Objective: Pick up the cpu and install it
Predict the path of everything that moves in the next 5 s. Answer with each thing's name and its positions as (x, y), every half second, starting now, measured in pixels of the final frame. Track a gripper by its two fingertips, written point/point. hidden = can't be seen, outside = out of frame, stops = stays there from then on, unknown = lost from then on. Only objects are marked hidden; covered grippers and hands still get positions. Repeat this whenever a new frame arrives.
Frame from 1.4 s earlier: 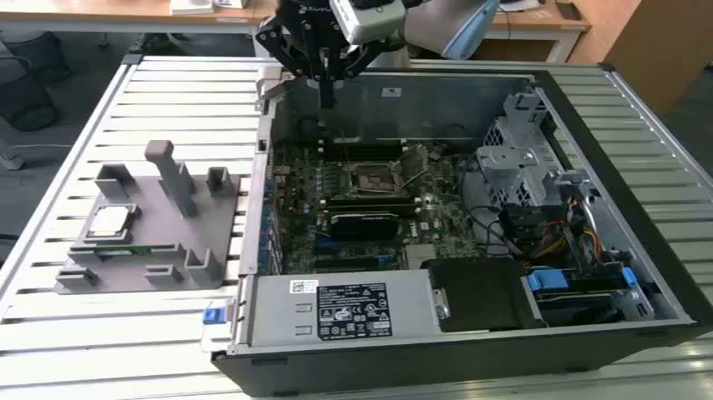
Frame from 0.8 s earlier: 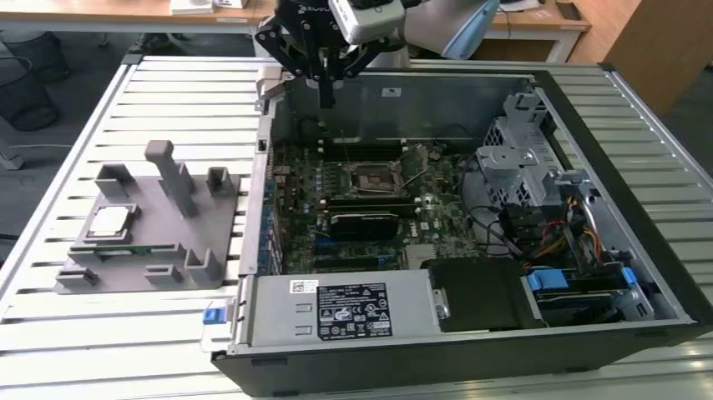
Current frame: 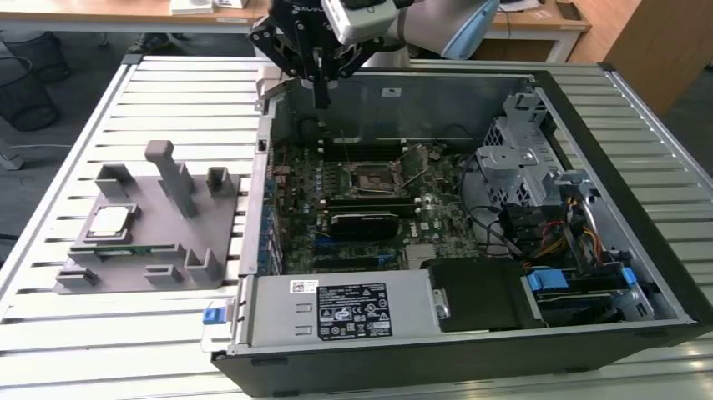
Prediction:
gripper: (323, 111)/(323, 111) (322, 112)/(322, 112) (321, 112)/(321, 112) (320, 112)/(319, 112) (317, 113)/(317, 113) (315, 114)/(314, 114) (312, 115)/(311, 115) (305, 115)/(305, 115) (298, 116)/(297, 116) (293, 116)/(292, 116) (286, 116)/(285, 116)

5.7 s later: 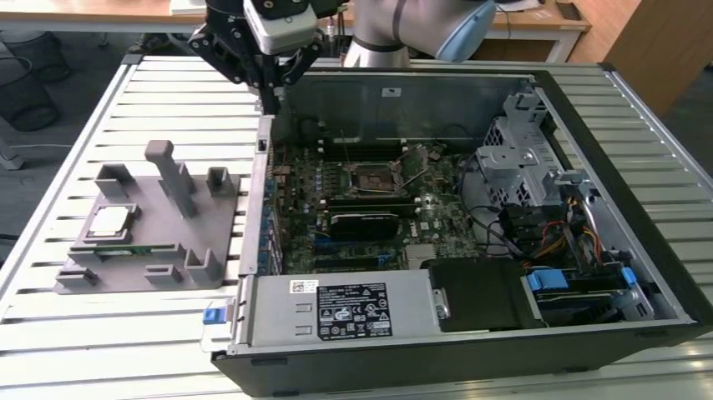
gripper: (274, 117)/(274, 117) (262, 118)/(262, 118) (253, 117)/(253, 117) (245, 118)/(244, 118) (237, 119)/(237, 119) (231, 120)/(230, 120) (226, 120)/(226, 120) (221, 121)/(221, 121) (214, 122)/(214, 122) (207, 123)/(206, 123) (199, 124)/(198, 124)

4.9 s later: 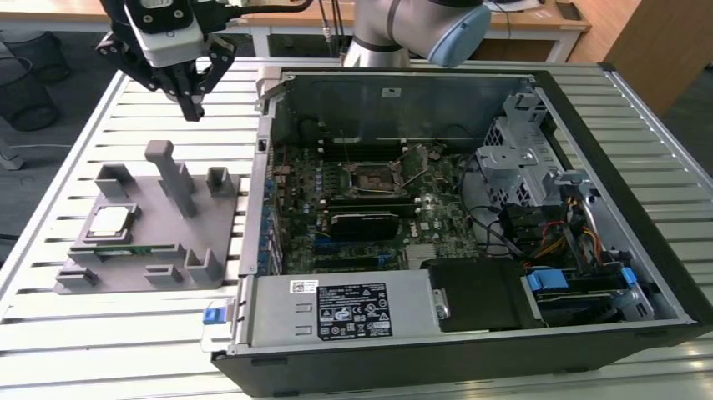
gripper: (200, 123)/(200, 123) (190, 124)/(189, 124) (180, 125)/(179, 125) (170, 125)/(170, 125) (158, 126)/(158, 126) (152, 127)/(152, 127) (144, 128)/(144, 128) (131, 129)/(131, 129) (123, 129)/(122, 129) (116, 130)/(116, 130) (112, 130)/(111, 130)

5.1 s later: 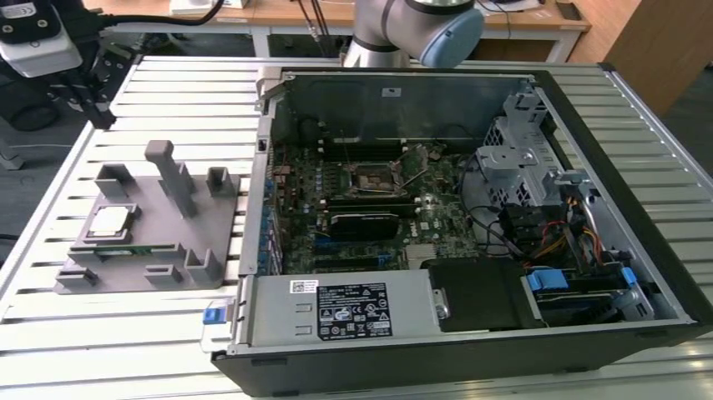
gripper: (111, 131)/(111, 131) (106, 131)/(105, 131) (99, 132)/(99, 132) (93, 132)/(92, 132) (85, 133)/(85, 133) (80, 134)/(79, 134) (70, 134)/(69, 134) (62, 135)/(62, 135) (57, 136)/(57, 136) (51, 137)/(51, 137) (50, 139)/(50, 139)

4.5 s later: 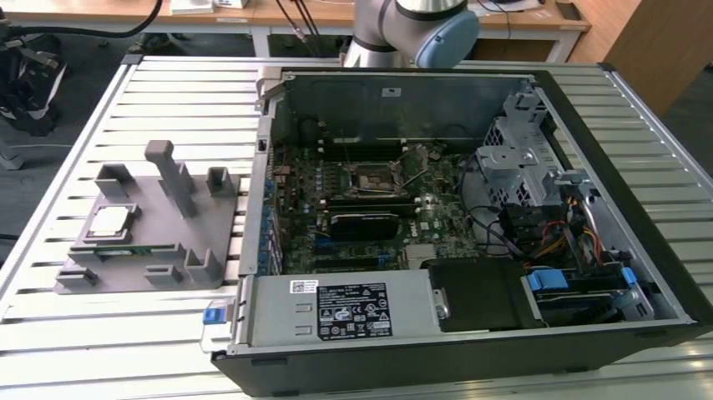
gripper: (51, 137)/(51, 137) (50, 139)/(50, 139) (52, 141)/(51, 141) (54, 146)/(54, 146) (62, 151)/(50, 150) (72, 154)/(44, 154) (82, 158)/(39, 157) (87, 162)/(39, 161) (89, 165)/(42, 164) (92, 169)/(46, 168) (95, 173)/(49, 173)

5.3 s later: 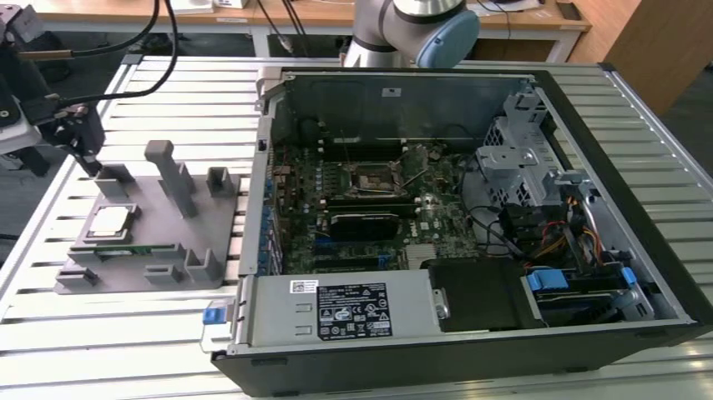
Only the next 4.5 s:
gripper: (98, 176)/(52, 176) (100, 181)/(55, 181) (103, 186)/(58, 186) (108, 190)/(59, 190) (111, 194)/(63, 195) (115, 198)/(67, 198) (117, 200)/(70, 200) (119, 203)/(72, 203) (121, 206)/(75, 206) (122, 208)/(76, 209)

